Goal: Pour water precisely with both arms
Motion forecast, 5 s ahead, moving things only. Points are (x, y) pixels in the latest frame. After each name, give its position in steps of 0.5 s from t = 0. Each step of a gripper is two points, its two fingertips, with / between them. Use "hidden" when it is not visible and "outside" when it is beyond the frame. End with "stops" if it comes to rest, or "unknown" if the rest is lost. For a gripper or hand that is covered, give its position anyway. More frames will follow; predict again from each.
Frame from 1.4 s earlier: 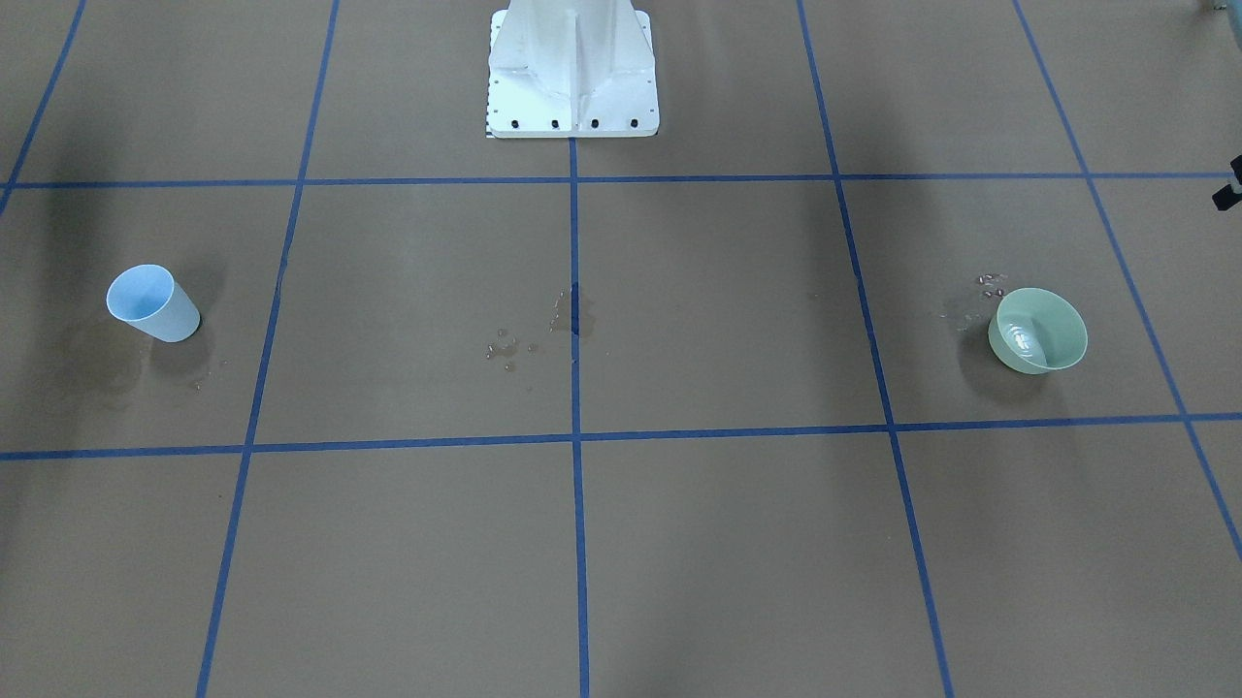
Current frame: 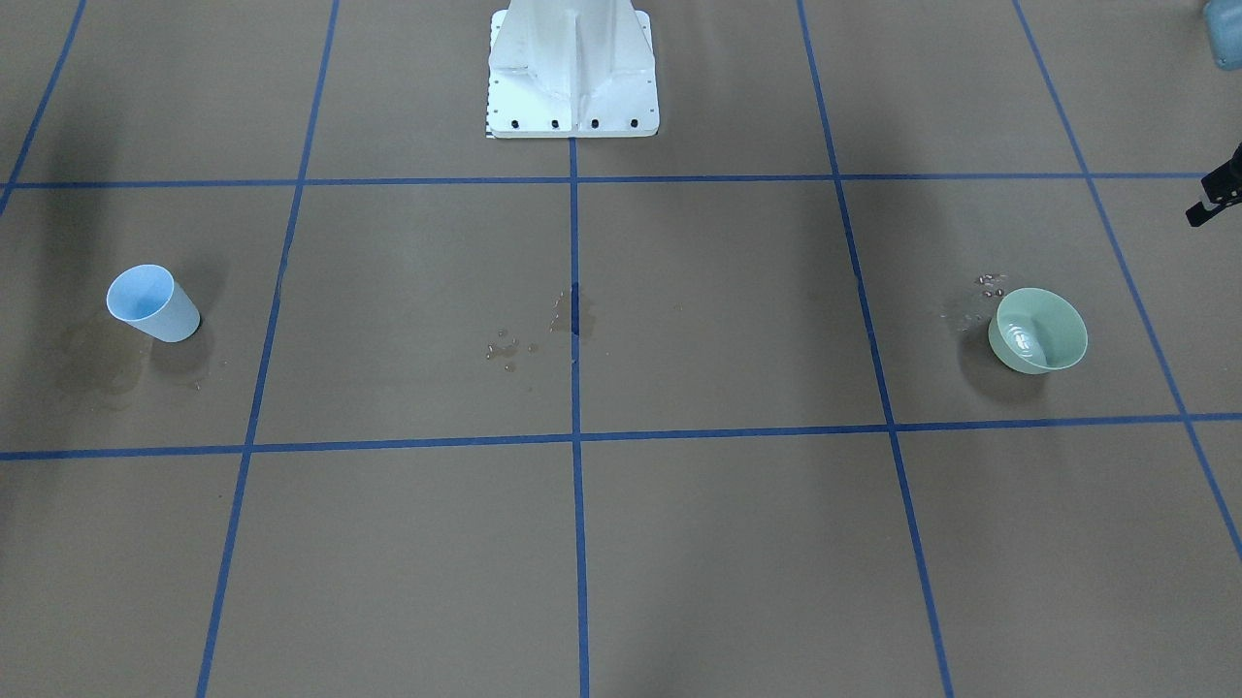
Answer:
light green bowl: (1038, 332) (1038, 332) (1038, 332) (1038, 332) (1038, 332) (1038, 332) (985, 335) (911, 340) (816, 343) (643, 342) (566, 344)
robot's left gripper: outside/(1191, 221) outside/(1185, 222) (1230, 235)/(1163, 226) (1179, 263)/(1115, 254) (1125, 300)/(1067, 291) (1102, 323)/(1047, 315) (1075, 327)/(1047, 323) (1029, 343)/(1027, 342) (839, 339)/(837, 339) (640, 331)/(638, 331) (606, 344)/(604, 344)

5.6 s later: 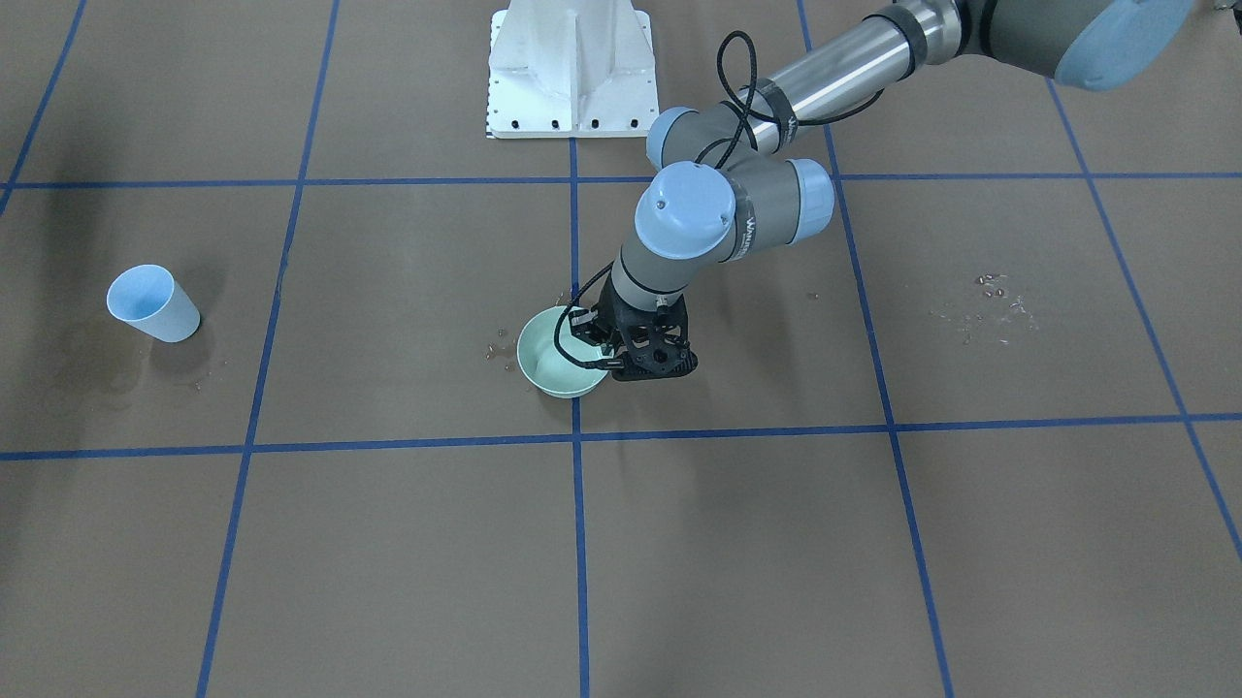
robot's left gripper: (607, 348)/(605, 348) (611, 351)/(609, 352) (616, 353)/(611, 353) (637, 353)/(602, 356) (725, 314)/(663, 316) (745, 305)/(682, 308) (749, 306)/(686, 308) (753, 306)/(691, 309) stops
robot's right gripper: outside outside outside outside (5, 280)/outside (113, 276)/(40, 303) (116, 261)/(46, 296) (147, 257)/(80, 295) (169, 259)/(102, 296) (178, 264)/(112, 301) (185, 280)/(120, 316)

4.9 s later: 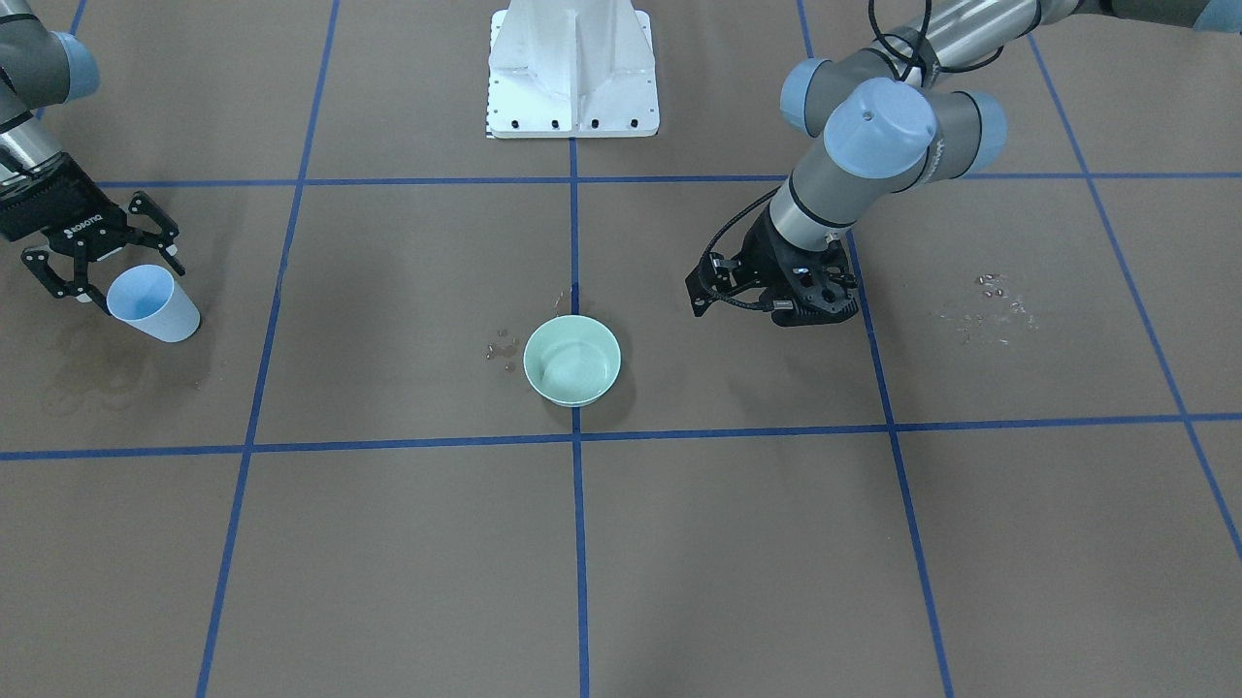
light blue cup: (153, 304) (155, 304) (156, 304) (164, 307) (178, 311) (266, 318) (369, 325) (443, 326) (498, 324) (516, 327) (516, 332)
robot's left gripper: (759, 307)/(696, 310) (759, 307)/(697, 311) (759, 307)/(697, 310) (759, 307)/(697, 310) (762, 308)/(700, 312) (775, 312)/(712, 317) (796, 318)/(734, 325) (818, 326)/(757, 335) (827, 326)/(766, 336) (862, 329)/(802, 339) (884, 330)/(824, 339)
robot's right gripper: (182, 276)/(117, 312) (195, 292)/(133, 327) (196, 297)/(137, 329) (191, 299)/(143, 327) (212, 307)/(164, 336) (279, 331)/(228, 359) (384, 337)/(333, 366) (473, 321)/(421, 350) (524, 321)/(471, 346) (552, 335)/(505, 363) (536, 331)/(494, 361)

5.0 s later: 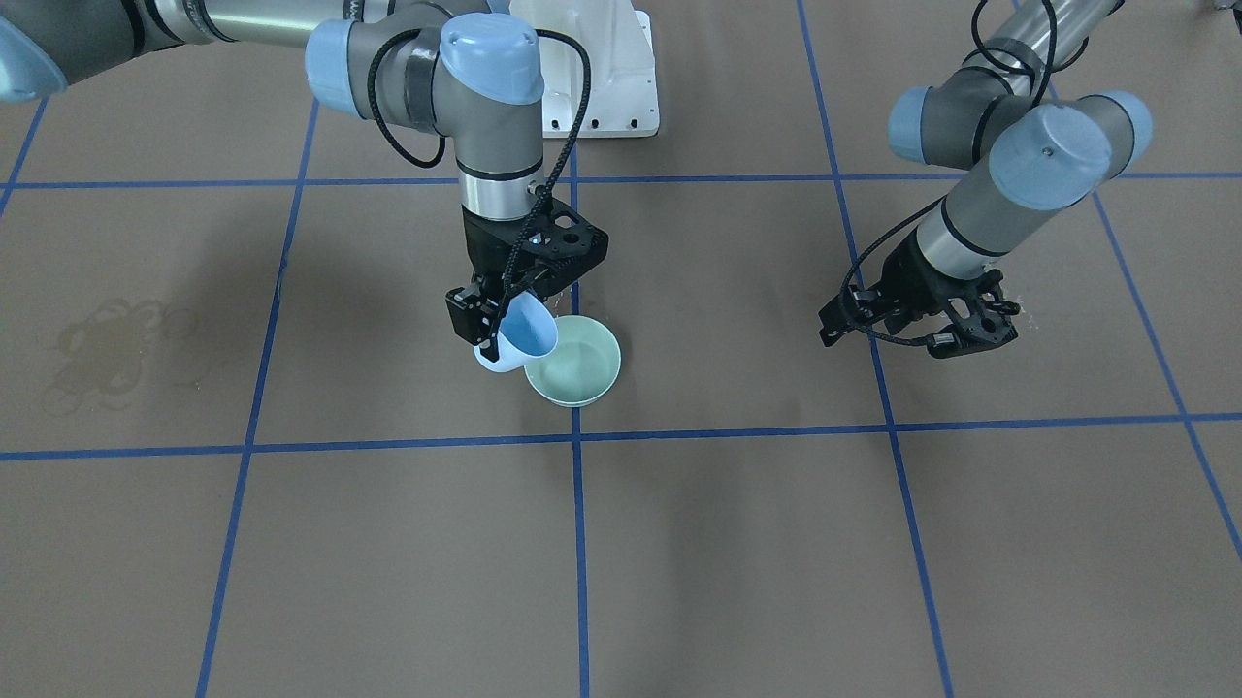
light blue cup: (516, 332) (499, 334) (494, 339) (496, 346) (498, 352) (496, 350) (493, 345) (492, 340) (496, 334) (492, 328) (427, 316)
robot's left gripper: (884, 330)/(824, 339) (891, 328)/(832, 338) (901, 328)/(842, 338) (909, 328)/(851, 339) (940, 326)/(880, 332) (946, 327)/(886, 333) stops
robot's right gripper: (536, 331)/(494, 361) (502, 327)/(470, 360) (503, 331)/(486, 366) (508, 343)/(502, 377) (498, 349)/(501, 382) (489, 347)/(502, 378) (483, 343)/(503, 371) (475, 342)/(501, 367) (487, 337)/(507, 360) (500, 316)/(490, 334) (470, 321)/(424, 337)

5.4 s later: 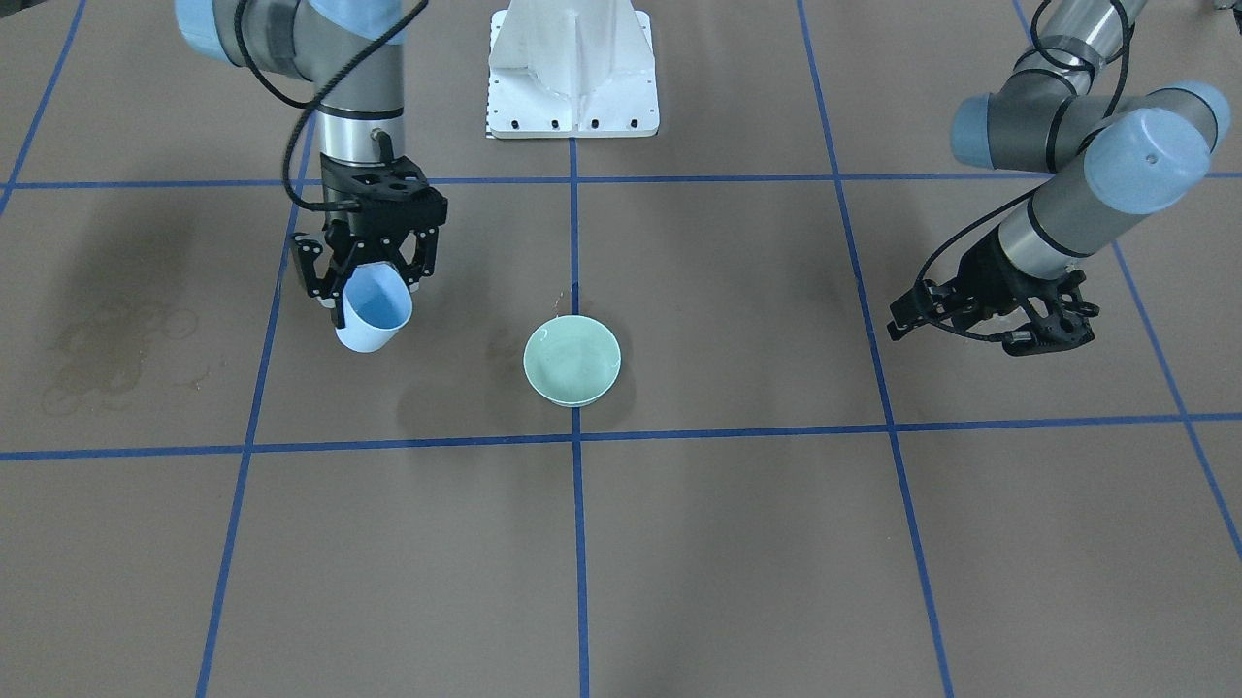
light blue cup: (373, 306) (299, 306) (232, 309) (166, 313) (108, 316) (118, 316) (123, 314) stops
robot's left gripper: (951, 328)/(891, 333) (950, 327)/(890, 332) (949, 324)/(889, 329) (948, 323)/(888, 327) (949, 322)/(888, 327) (951, 320)/(891, 325) (953, 319)/(893, 324) (952, 319)/(892, 324) (951, 317)/(891, 321) (949, 316)/(889, 320) (893, 316)/(832, 322)
robot's right gripper: (396, 316)/(337, 328) (308, 322)/(243, 328) (202, 328)/(140, 333) (147, 327)/(94, 330) (141, 327)/(90, 328) (153, 327)/(102, 328) (162, 325)/(112, 326) (166, 323)/(105, 324) (167, 308)/(99, 311) (113, 286)/(43, 291) (14, 277)/outside

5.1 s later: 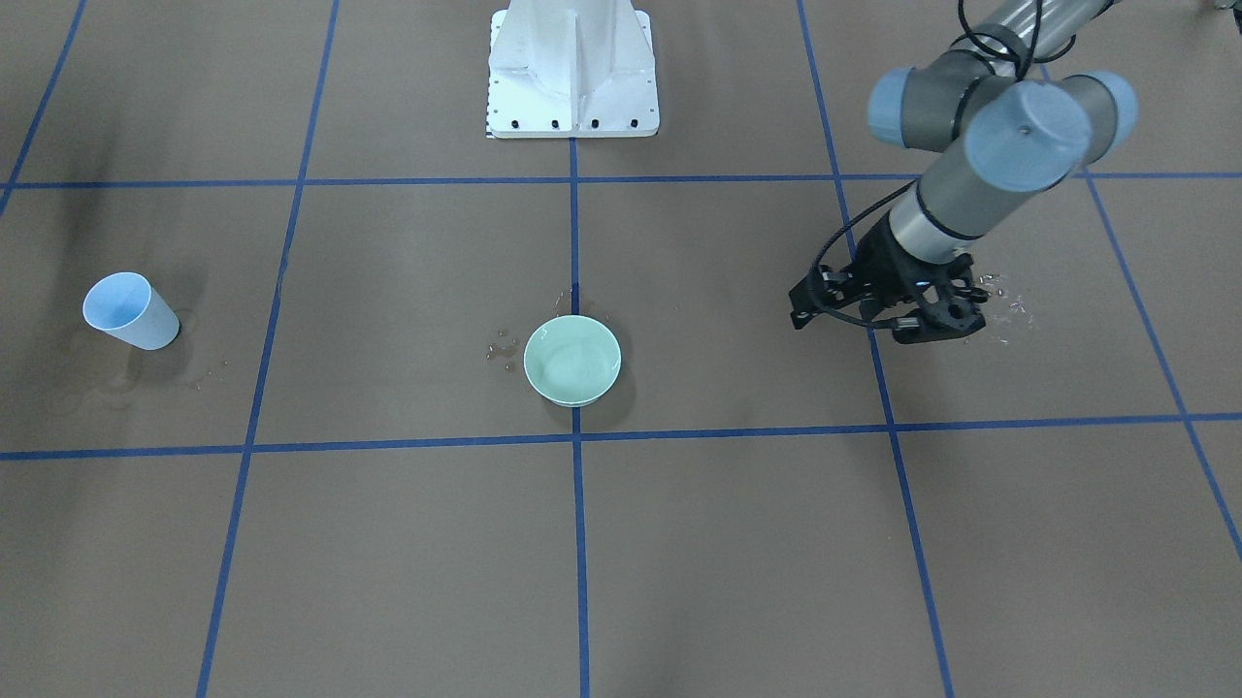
light green bowl: (572, 361) (572, 361) (574, 360) (600, 353) (625, 346) (715, 333) (855, 315) (995, 297) (1024, 295) stops
robot's left gripper: (857, 317)/(794, 323) (707, 331)/(640, 336) (657, 339)/(593, 343) (630, 349)/(605, 350) (627, 352)/(626, 352) (825, 321)/(824, 321) (1002, 311)/(1001, 311) (1059, 302)/(1057, 302) (1069, 297)/(1061, 295) (1093, 303)/(1052, 293) (1139, 310)/(1080, 295)

